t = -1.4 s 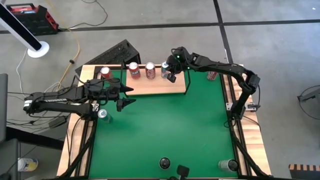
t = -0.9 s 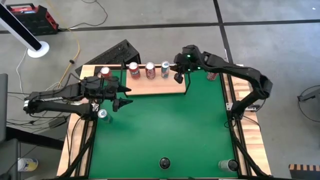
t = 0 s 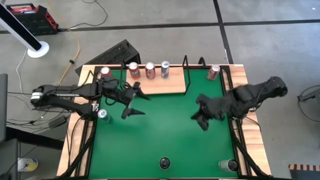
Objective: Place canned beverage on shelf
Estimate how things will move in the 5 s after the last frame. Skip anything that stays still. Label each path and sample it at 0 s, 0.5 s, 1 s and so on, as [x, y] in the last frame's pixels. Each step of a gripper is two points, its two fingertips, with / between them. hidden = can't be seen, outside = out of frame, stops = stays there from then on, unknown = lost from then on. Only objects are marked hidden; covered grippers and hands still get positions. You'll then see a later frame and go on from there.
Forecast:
silver can with black top: [165, 163] [165, 163] [165, 163] [165, 163] [165, 163] [165, 163] [165, 163] [162, 158] [158, 144] [156, 129] [155, 114]
robot's left gripper: [150, 100]/[145, 113] [162, 124]/[158, 141] [169, 150]/[167, 168] [169, 157]/[165, 173] [171, 158]/[166, 174] [170, 157]/[166, 172] [170, 158]/[166, 171] [168, 158]/[164, 168] [158, 143]/[152, 152] [156, 125]/[148, 132] [159, 110]/[154, 118]
robot's right gripper: [191, 120]/[191, 120] [202, 143]/[202, 142] [206, 149]/[206, 148] [201, 149]/[200, 149] [200, 148]/[200, 148] [200, 148]/[200, 147] [199, 146]/[199, 145] [197, 143]/[197, 142] [190, 135]/[190, 134] [181, 130]/[181, 130] [171, 101]/[171, 101]

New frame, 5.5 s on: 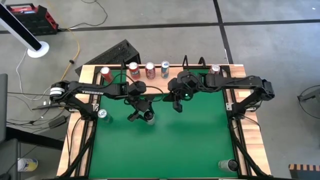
silver can with black top: [150, 118] [149, 118] [149, 118] [149, 118] [149, 118] [149, 118] [149, 118] [149, 118] [148, 116] [146, 109] [145, 116]
robot's left gripper: [154, 115]/[149, 121] [154, 114]/[146, 124] [156, 107]/[150, 119] [154, 98]/[153, 110] [147, 102]/[152, 115] [150, 106]/[156, 118] [149, 108]/[155, 120] [150, 111]/[154, 122] [149, 108]/[149, 117] [149, 104]/[146, 111] [150, 112]/[144, 119]
robot's right gripper: [163, 101]/[163, 100] [162, 101]/[162, 101] [163, 100]/[163, 100] [170, 102]/[170, 101] [178, 97]/[178, 96] [179, 94]/[179, 94] [181, 95]/[180, 95] [180, 95]/[180, 94] [176, 91]/[176, 90] [174, 94]/[175, 93] [170, 97]/[170, 97]

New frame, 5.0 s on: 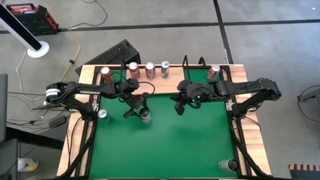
robot's left gripper: [150, 112]/[144, 119] [151, 114]/[142, 123] [146, 107]/[139, 119] [130, 89]/[128, 103] [121, 84]/[121, 99] [122, 87]/[120, 102] stops
robot's right gripper: [170, 97]/[170, 97] [163, 99]/[163, 98] [159, 95]/[160, 94] [145, 100]/[147, 94] [138, 111]/[141, 100] [141, 116]/[143, 104] [141, 119]/[143, 106] [142, 122]/[142, 110] [141, 122]/[142, 110] [141, 121]/[141, 109] [140, 119]/[141, 106]

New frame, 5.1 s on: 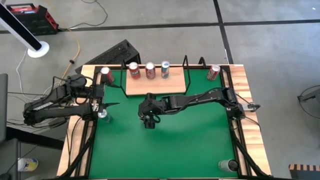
silver can with black top: [145, 118] [144, 118] [144, 118] [144, 117] [154, 106] [166, 93] [180, 73] [183, 66] [182, 66] [180, 67] [178, 68]
robot's left gripper: [122, 88]/[120, 102] [122, 88]/[120, 102] [122, 88]/[120, 103] [122, 88]/[120, 102] [121, 88]/[120, 102] [121, 84]/[121, 98] [116, 71]/[121, 83] [113, 68]/[120, 77] stops
robot's right gripper: [140, 119]/[142, 106] [141, 120]/[142, 107] [141, 120]/[143, 108] [141, 119]/[143, 109] [145, 116]/[147, 107] [163, 92]/[165, 83] [179, 72]/[180, 64] [184, 64]/[185, 56] [183, 64]/[184, 57] [178, 66]/[179, 59] [178, 66]/[179, 59]

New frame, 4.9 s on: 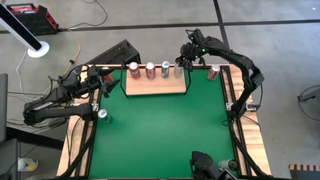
robot's left gripper: [115, 69]/[120, 79] [115, 69]/[120, 79] [115, 69]/[120, 79] [115, 69]/[120, 80] [115, 69]/[120, 80] [115, 70]/[120, 80] [115, 70]/[120, 80] [115, 70]/[121, 81] [114, 69]/[120, 79] [113, 63]/[123, 69] [103, 54]/[115, 58]
robot's right gripper: [178, 66]/[179, 59] [178, 65]/[179, 58] [178, 66]/[179, 60] [179, 67]/[180, 61] [179, 69]/[180, 61] [180, 69]/[181, 61] [180, 66]/[181, 57] [179, 65]/[180, 56] [176, 79]/[176, 70] [178, 91]/[178, 82] [181, 98]/[180, 87]

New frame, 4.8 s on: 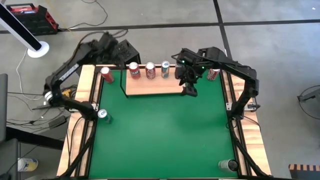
robot's left gripper: [105, 55]/[117, 59] [101, 59]/[113, 62] [102, 63]/[113, 64] [103, 65]/[114, 67] [100, 63]/[113, 66] [105, 72]/[116, 71] [98, 71]/[109, 66] [100, 74]/[111, 70] [100, 74]/[110, 70] [101, 75]/[109, 72] [102, 75]/[109, 72]
robot's right gripper: [180, 96]/[180, 86] [183, 101]/[181, 90] [186, 100]/[183, 89] [186, 98]/[183, 87] [183, 96]/[179, 85] [179, 92]/[175, 80] [177, 91]/[174, 80] [178, 93]/[175, 81] stops

